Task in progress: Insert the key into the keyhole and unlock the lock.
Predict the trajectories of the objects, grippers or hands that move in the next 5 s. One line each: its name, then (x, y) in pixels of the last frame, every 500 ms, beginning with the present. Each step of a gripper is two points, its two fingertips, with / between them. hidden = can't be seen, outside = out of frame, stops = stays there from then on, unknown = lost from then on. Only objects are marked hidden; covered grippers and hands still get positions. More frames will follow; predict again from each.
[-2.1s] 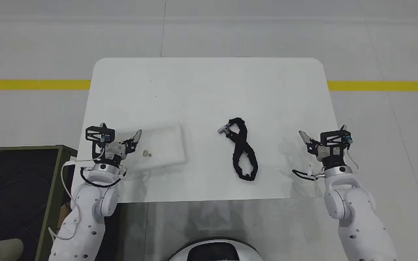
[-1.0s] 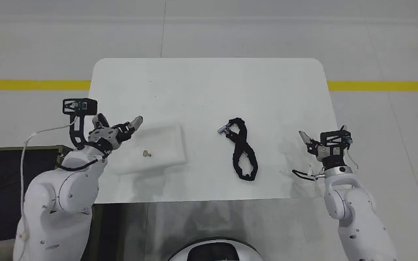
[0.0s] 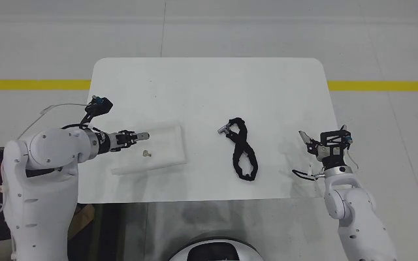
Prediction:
small metal key: (147, 154) (147, 154) (147, 154) (147, 154) (147, 154) (147, 154) (142, 151) (141, 136) (148, 128) (148, 124) (148, 124)
robot's left gripper: (117, 142)/(150, 135) (117, 141)/(148, 133) (127, 147)/(157, 142) (138, 150)/(149, 151) (142, 154)/(151, 154) (144, 153)/(148, 153) (142, 149)/(142, 149) (140, 135)/(141, 135) (146, 123)/(146, 123) stops
robot's right gripper: (299, 133)/(342, 127) (299, 133)/(342, 127) (299, 133)/(342, 127) (299, 133)/(342, 127) (299, 133)/(342, 127) (299, 133)/(342, 127) (299, 133)/(342, 127) (299, 133)/(342, 127) (299, 133)/(342, 127) (299, 133)/(342, 127) (247, 140)/(277, 109)

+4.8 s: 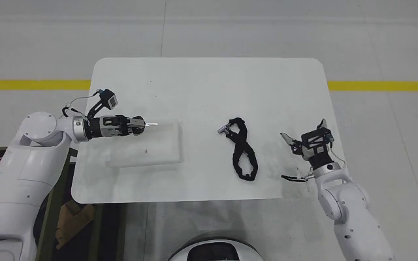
small metal key: (148, 124) (148, 124) (148, 124) (148, 124) (148, 124) (148, 124) (148, 124) (148, 124) (150, 123) (157, 120) (166, 122)
black chain lock: (240, 147) (240, 147) (240, 147) (240, 147) (240, 147) (239, 144) (237, 147) (229, 142) (220, 122) (217, 117) (214, 120)
robot's left gripper: (146, 124)/(146, 123) (146, 124)/(146, 123) (146, 124)/(146, 123) (146, 124)/(146, 123) (146, 124)/(146, 123) (146, 124)/(146, 123) (146, 124)/(146, 123) (146, 124)/(146, 123) (146, 124)/(146, 123) (155, 120)/(155, 120) (162, 118)/(162, 118)
robot's right gripper: (280, 135)/(321, 121) (228, 140)/(250, 100) (234, 142)/(252, 104) (239, 134)/(243, 101) (236, 131)/(237, 112) (236, 122)/(236, 121) (235, 122)/(235, 121) (229, 117)/(229, 116) (231, 92)/(231, 92) (228, 94)/(228, 94) (208, 104)/(208, 105)

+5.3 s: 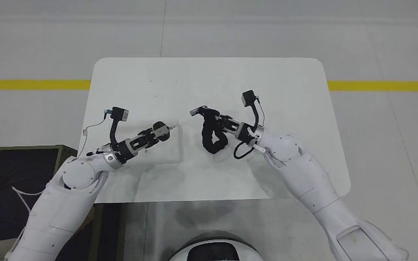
black chain lock: (212, 129) (209, 132) (206, 135) (203, 138) (201, 140) stops
robot's right gripper: (206, 116)/(206, 116) (200, 123)/(200, 123) (198, 121)/(198, 121) (198, 123)/(198, 123) (195, 127)/(195, 127) (195, 127)/(195, 127) (195, 127)/(195, 127) (194, 128)/(194, 128) (193, 129)/(193, 129) stops

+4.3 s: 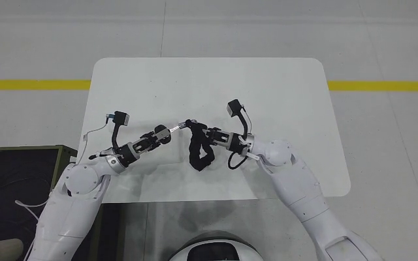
small metal key: (173, 129) (167, 126) (161, 123) (139, 113) (114, 101) (123, 109) (140, 121) (158, 133) (163, 136) stops
robot's left gripper: (169, 130)/(170, 130) (170, 134)/(170, 134) (166, 132)/(166, 132) (149, 117)/(149, 117) (108, 94)/(108, 94) (133, 126)/(134, 127) (156, 136)/(157, 136) (160, 137)/(160, 137) stops
robot's right gripper: (193, 131)/(193, 131) (193, 132)/(194, 132) (195, 129)/(195, 130) (198, 127)/(198, 128) (197, 126)/(197, 127) (198, 128)/(198, 129) (196, 132)/(196, 132) (190, 134)/(190, 134) (189, 136)/(189, 136) stops

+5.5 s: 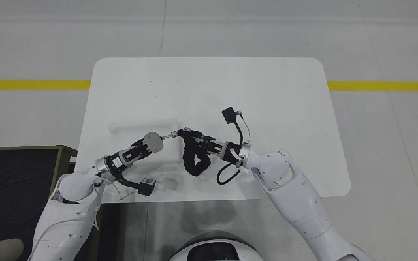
small metal key: (166, 137) (167, 138) (167, 136) (168, 131) (169, 130) (172, 131) (172, 132) stops
robot's left gripper: (162, 138)/(162, 138) (164, 140)/(164, 140) (165, 141)/(165, 141) (155, 137)/(161, 137) (143, 133)/(162, 141) (141, 115)/(159, 169) (146, 114)/(158, 165) (147, 115)/(140, 127) (168, 138)/(162, 142) (173, 138)/(171, 140) (170, 136)/(170, 136)
robot's right gripper: (187, 139)/(187, 139) (186, 140)/(186, 140) (183, 143)/(183, 143) (186, 138)/(186, 138) (191, 132)/(191, 132) (195, 133)/(195, 133) (194, 137)/(194, 138) stops

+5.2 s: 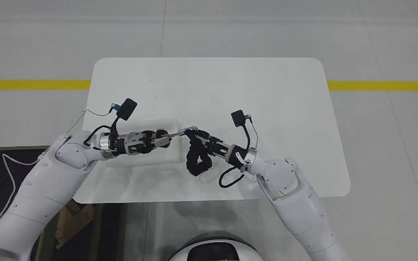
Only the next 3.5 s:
black chain lock: (198, 149) (197, 149) (197, 148) (197, 147) (196, 147) (209, 141) (222, 135) (233, 130)
robot's left gripper: (171, 139)/(171, 139) (169, 134)/(169, 135) (171, 133)/(171, 133) (170, 131)/(170, 132) (169, 134)/(169, 134) (149, 111)/(169, 142) (143, 108)/(169, 147) (143, 108)/(169, 147)
robot's right gripper: (193, 138)/(193, 138) (191, 138)/(191, 138) (193, 137)/(193, 137) (193, 135)/(193, 135) (192, 136)/(193, 137) (243, 105)/(243, 106) (237, 113)/(238, 112) (242, 110)/(243, 110)

